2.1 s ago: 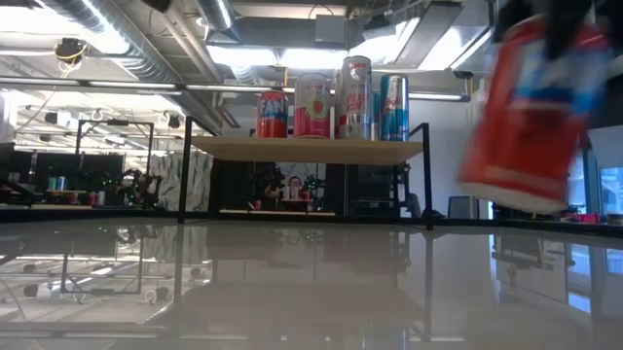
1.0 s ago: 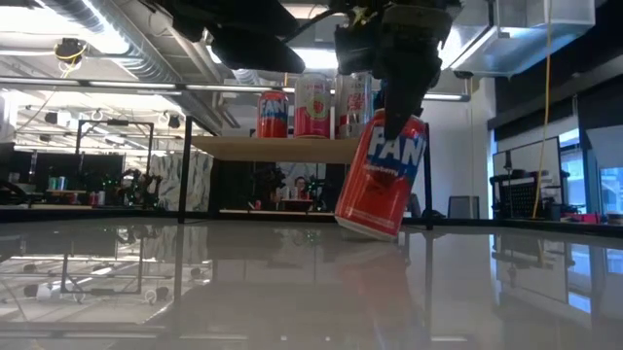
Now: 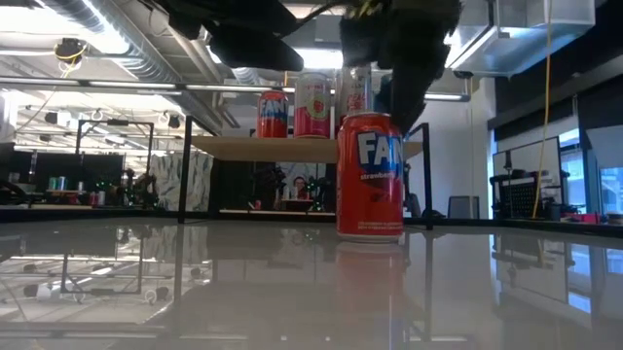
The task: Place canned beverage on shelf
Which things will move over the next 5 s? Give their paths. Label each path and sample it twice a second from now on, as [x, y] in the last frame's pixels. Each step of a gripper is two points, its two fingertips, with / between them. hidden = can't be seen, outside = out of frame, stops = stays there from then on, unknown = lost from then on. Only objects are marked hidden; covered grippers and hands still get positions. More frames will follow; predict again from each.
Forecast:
red Fanta strawberry can: [370, 177] [370, 177] [370, 177] [370, 177] [370, 177] [370, 177] [370, 177] [370, 177] [350, 152] [298, 88] [257, 42]
robot's left gripper: [304, 65]/[293, 30] [312, 52]/[308, 17] [325, 91]/[332, 63] [361, 58]/[365, 14] [353, 74]/[354, 39] [357, 63]/[361, 28] [370, 91]/[390, 64] [372, 132]/[394, 116] [372, 160]/[391, 150] [340, 116]/[346, 105] [265, 18]/[262, 3]
robot's right gripper: [395, 127]/[390, 151] [424, 42]/[415, 65] [500, 51]/[473, 79] outside/[454, 14] outside/[449, 7] outside/[447, 17] outside/[448, 19] outside/[450, 29] outside/[450, 29] outside/[451, 32] [480, 14]/[451, 38]

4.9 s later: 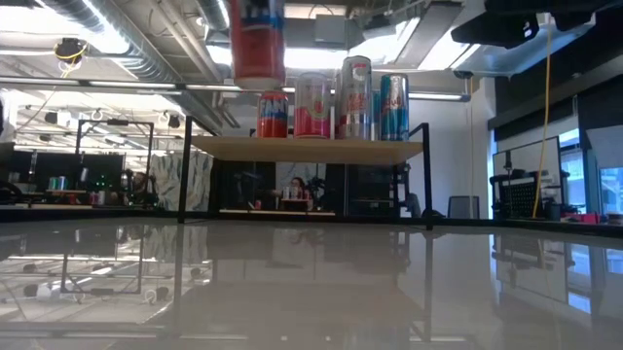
red Fanta strawberry can: [257, 37] [260, 63] [263, 86] [268, 101] [271, 103] stops
robot's left gripper: [270, 25]/[268, 10] [264, 52]/[261, 40] [271, 87]/[267, 77] [276, 93]/[272, 85] [278, 100]/[273, 94] [279, 103]/[275, 97] [278, 104]/[275, 98] [278, 104]/[275, 101] [278, 99]/[275, 96] [283, 95]/[280, 90] [284, 86]/[282, 82]
robot's right gripper: [483, 9]/[452, 38] [462, 30]/[448, 41] [459, 35]/[448, 39] [442, 49]/[434, 55] [438, 52]/[431, 58] stops

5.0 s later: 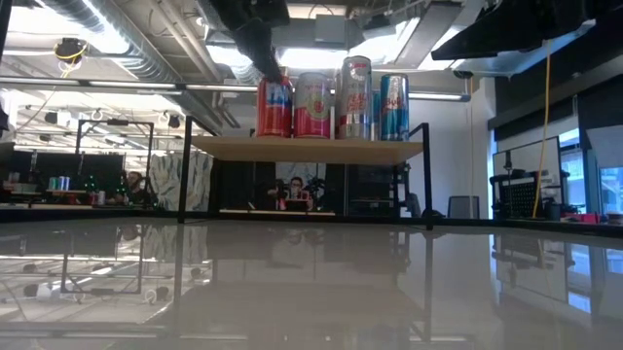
robot's left gripper: [284, 86]/[282, 82] [290, 56]/[289, 47] [253, 8]/outside [243, 37]/[235, 11] [241, 63]/[234, 44] [234, 50]/[233, 49] [205, 67]/[205, 67] [196, 87]/[196, 87] [173, 105]/[173, 105] [163, 88]/[163, 88] [163, 88]/[163, 88]
robot's right gripper: [438, 52]/[431, 58] [438, 52]/[431, 58] [438, 51]/[431, 57] [436, 44]/[430, 52] [434, 31]/[426, 44] [447, 48]/[446, 49] [486, 70]/[486, 70] [479, 99]/[479, 99] [474, 122]/[474, 122] [475, 141]/[475, 141] [480, 107]/[479, 107]

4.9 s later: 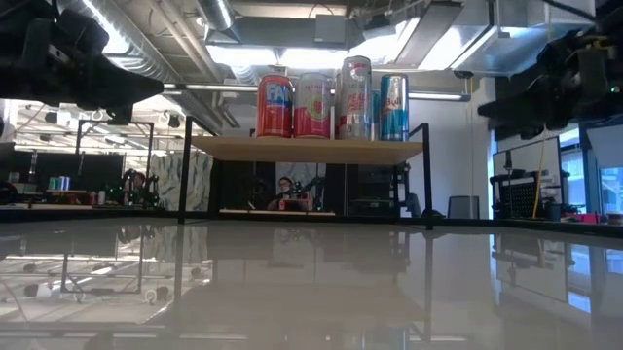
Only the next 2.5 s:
robot's right gripper: [477, 115]/[477, 115] [485, 103]/[485, 104] stops

